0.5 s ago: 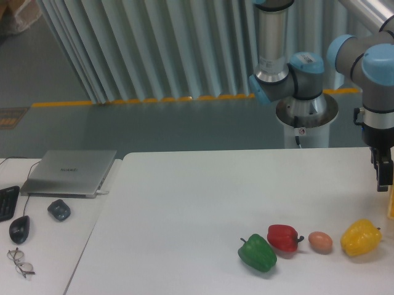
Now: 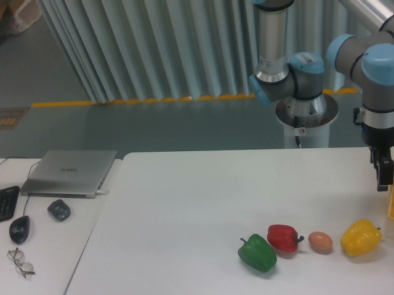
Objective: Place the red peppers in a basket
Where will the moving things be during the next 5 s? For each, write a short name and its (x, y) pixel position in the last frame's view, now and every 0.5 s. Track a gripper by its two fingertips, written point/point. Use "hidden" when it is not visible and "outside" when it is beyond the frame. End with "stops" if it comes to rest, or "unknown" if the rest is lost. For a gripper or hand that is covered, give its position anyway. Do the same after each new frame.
gripper: (382, 189)/(375, 163) (381, 191)/(373, 165) (383, 190)/(370, 165) (377, 192)/(362, 167) (378, 192)/(360, 168) (342, 207)/(320, 185) (306, 217)/(299, 192) (296, 234)/(294, 206) (298, 243)/(296, 215) (290, 253)/(289, 225) (289, 252)/(288, 227)

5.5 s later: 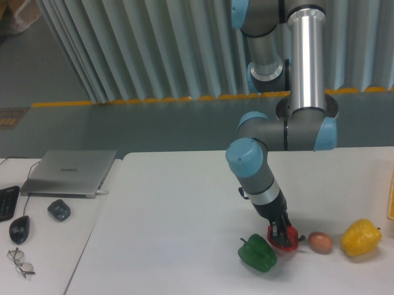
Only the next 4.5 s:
red bell pepper: (284, 237) (294, 221) (348, 195) (379, 179) hidden hidden hidden hidden hidden hidden
gripper: (290, 241)/(290, 231) (301, 225)/(300, 217) (350, 199)/(348, 191) outside outside outside outside outside outside/(386, 166) (381, 201)/(374, 175)

